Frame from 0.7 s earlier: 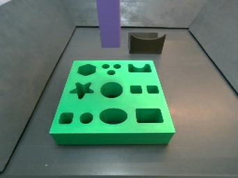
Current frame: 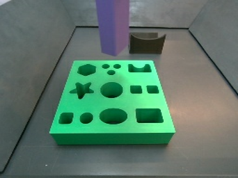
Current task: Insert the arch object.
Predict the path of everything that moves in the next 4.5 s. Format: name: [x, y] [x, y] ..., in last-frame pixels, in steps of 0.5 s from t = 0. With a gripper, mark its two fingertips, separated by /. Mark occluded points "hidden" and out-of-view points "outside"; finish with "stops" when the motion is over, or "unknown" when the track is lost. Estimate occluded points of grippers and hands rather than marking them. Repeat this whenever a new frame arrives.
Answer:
purple arch block: [113, 17] [127, 18] [140, 19] [151, 22] [150, 30] [144, 38] [142, 41] [143, 49] [140, 56] [138, 60]
gripper: outside [140, 3]/outside [154, 7]/[143, 2] [157, 12]/[151, 6] [154, 23]/[151, 16] [147, 33]/[144, 26] [145, 36]/[142, 29] [145, 43]/[143, 35] [142, 51]/[140, 43] [140, 56]/[139, 48]

